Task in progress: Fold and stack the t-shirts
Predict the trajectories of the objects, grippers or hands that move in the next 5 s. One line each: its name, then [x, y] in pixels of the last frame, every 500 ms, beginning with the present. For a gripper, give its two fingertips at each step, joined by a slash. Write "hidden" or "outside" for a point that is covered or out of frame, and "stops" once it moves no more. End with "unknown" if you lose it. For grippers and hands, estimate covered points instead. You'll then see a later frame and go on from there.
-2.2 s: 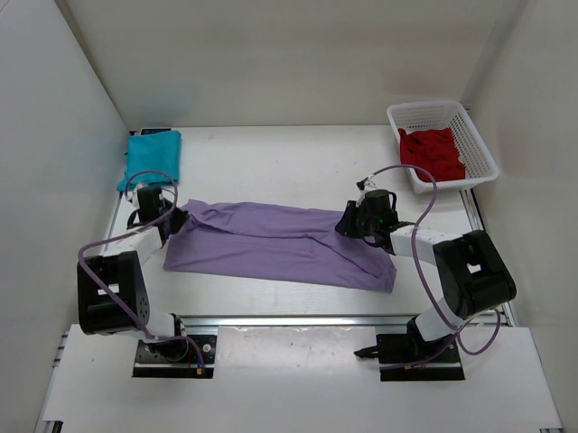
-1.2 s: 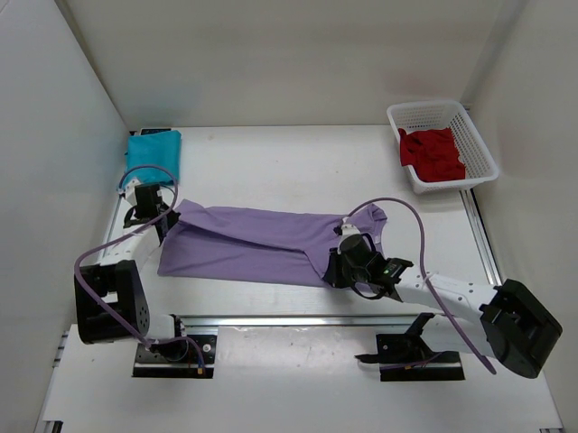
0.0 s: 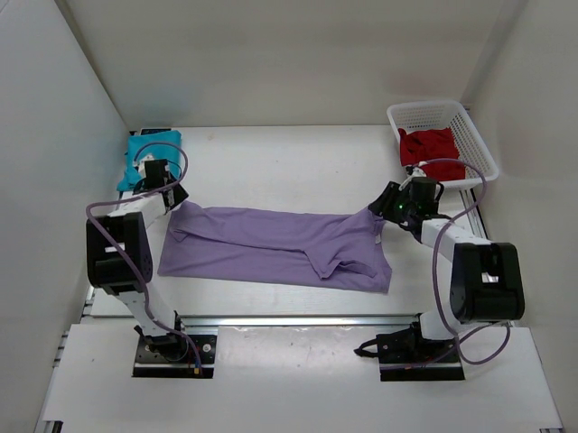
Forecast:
robot's left gripper: [171, 203]/[182, 195] [176, 207]/[186, 200] [179, 204]/[179, 204] [170, 210]/[181, 199] [172, 218]/[184, 205] [183, 232]/[187, 228] [180, 225]/[187, 218] [191, 227]/[192, 226] [195, 231]/[196, 230] [197, 243]/[201, 240] [195, 229]/[196, 227]
robot's right gripper: [370, 206]/[375, 208] [370, 212]/[371, 212] [383, 207]/[383, 207] [387, 209]/[388, 210] [369, 208]/[370, 208] [324, 248]/[326, 248] [324, 258]/[326, 257] [323, 257]/[326, 257] [326, 261]/[329, 260] [327, 267]/[330, 267] [338, 253]/[338, 253]

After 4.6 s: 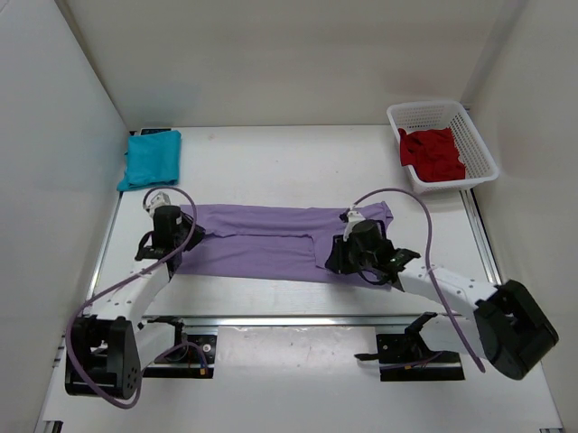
purple t-shirt: [281, 244] [281, 244] [279, 249] [279, 249] [279, 249] [276, 244] [260, 215] [256, 208] [256, 208] [256, 206] [256, 203]
robot's left gripper: [199, 231]/[202, 229] [197, 228]/[198, 227] [194, 242]/[195, 240] [215, 223]/[217, 222] [244, 232]/[247, 231] [271, 225]/[276, 224] [261, 228]/[265, 228] [255, 232]/[256, 232] [258, 234]/[259, 234] stops
robot's right gripper: [326, 264]/[329, 263] [337, 255]/[337, 255] [333, 268]/[333, 268] [358, 263]/[358, 263] [356, 283]/[356, 283] [356, 257]/[356, 257] [326, 164]/[326, 164] [303, 172]/[303, 172] [312, 225]/[314, 225] [335, 177]/[335, 177] [315, 198]/[320, 199]

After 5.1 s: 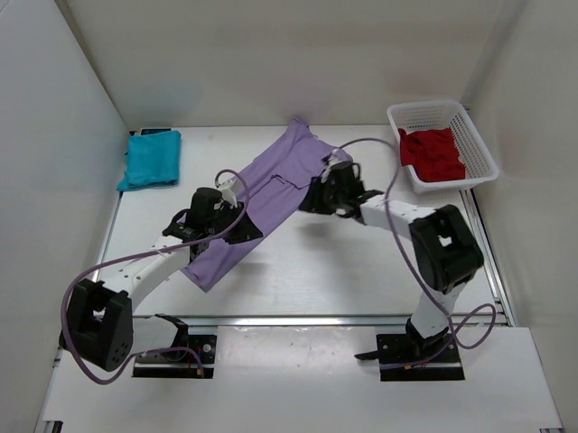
purple t-shirt: [256, 202] [256, 202] [256, 202] [260, 204] [293, 215] [316, 219] [316, 219] [315, 221] stops
robot's left gripper: [259, 234]/[262, 233] [254, 229]/[257, 228] [263, 242]/[266, 241] [256, 234]/[259, 234] [259, 238]/[262, 237] [264, 272]/[271, 273] [264, 286]/[275, 287] [272, 290]/[274, 290] [268, 291]/[269, 291] [253, 296]/[275, 298] [263, 297]/[272, 297]
robot's right gripper: [300, 208]/[305, 209] [274, 228]/[274, 228] [331, 227]/[335, 229] [269, 221]/[272, 222] [329, 220]/[330, 221] [339, 229]/[343, 229] [314, 294]/[319, 293] [311, 288]/[314, 288] [311, 298]/[311, 298] [315, 297]/[319, 298] [348, 302]/[354, 305]

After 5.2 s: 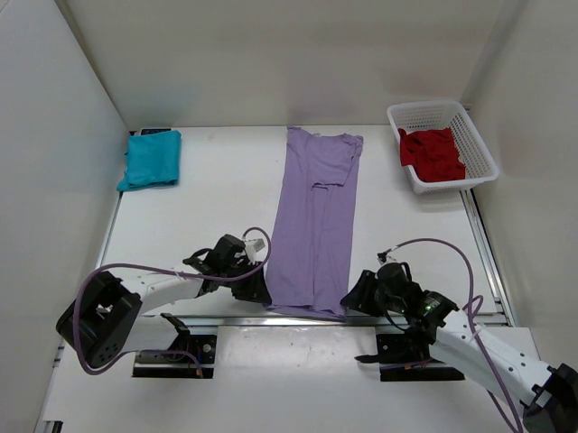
purple t-shirt: [314, 224] [316, 214] [318, 203] [318, 194] [319, 191] [319, 190] [317, 192] [312, 198] stops
robot's left gripper: [264, 301]/[271, 301] [267, 305]/[267, 305] [280, 237]/[281, 237] [285, 197]/[285, 196] [281, 193]/[288, 189] [288, 191]/[294, 189] [285, 239]/[290, 237] [281, 252]/[287, 250] [263, 247]/[273, 243] [263, 253]/[272, 249] [268, 254]/[270, 254]
robot's right gripper: [343, 304]/[349, 307] [342, 317]/[342, 317] [353, 252]/[353, 252] [354, 210]/[354, 210] [354, 197]/[355, 198] [343, 187]/[343, 187] [317, 211]/[317, 211] [317, 185]/[317, 185] [337, 216]/[337, 216] [346, 251]/[347, 252] [345, 254]/[348, 255]

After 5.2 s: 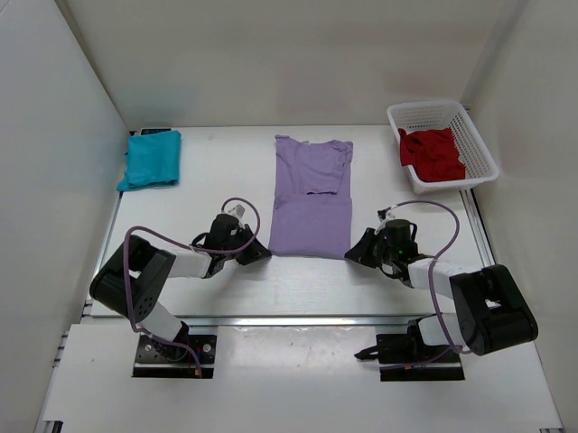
purple t-shirt: [312, 198] [312, 198] [312, 205] [310, 218] [309, 216] [315, 197] [315, 189] [316, 189] [308, 162] [244, 151] [163, 154]
teal folded t-shirt: [151, 161] [151, 161] [151, 161] [151, 161] [151, 161] [151, 161] [151, 161] [151, 161] [151, 161] [147, 165] [141, 170]
robot's left gripper: [270, 254]/[270, 254] [266, 255]/[274, 251] [271, 252]/[271, 252] [254, 286]/[254, 286] [264, 209]/[264, 209] [276, 168]/[277, 168] [253, 171]/[267, 162] [283, 194]/[290, 190] [299, 147]/[299, 147] [162, 141]/[164, 138] [141, 173]/[148, 148]
robot's right gripper: [346, 255]/[346, 255] [344, 255]/[347, 256] [344, 258]/[344, 258] [334, 301]/[334, 301] [347, 210]/[347, 210] [352, 166]/[352, 166] [347, 156]/[356, 159] [337, 186]/[347, 188] [338, 222]/[347, 224] [336, 228]/[345, 229] [326, 241]/[339, 242]

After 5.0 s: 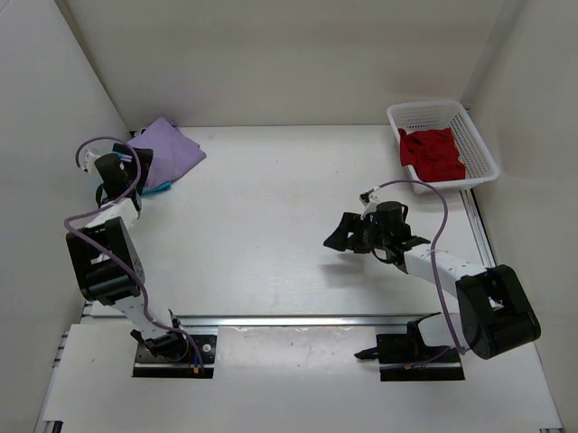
red t-shirt: [433, 154] [433, 154] [433, 154] [432, 155] [431, 155] [431, 154] [427, 137] [423, 118] [357, 162] [308, 243] [300, 256]
robot's left gripper: [141, 174]/[149, 150] [226, 139]/[250, 127] [303, 236]/[328, 240] [303, 257]/[326, 264] [306, 256]/[328, 262] [306, 256]/[328, 261] [305, 254]/[327, 259] [296, 242]/[316, 240] [235, 220]/[248, 206] [236, 226]/[248, 219] [218, 256]/[237, 249]
robot's right gripper: [325, 242]/[339, 243] [362, 161]/[362, 161] [427, 136]/[436, 139] [429, 147]/[440, 151] [430, 145]/[430, 145] [422, 135]/[435, 139] [427, 147]/[427, 147] [435, 58]/[435, 58] [365, 75]/[365, 75] [382, 210]/[385, 213] [316, 238]/[321, 237]

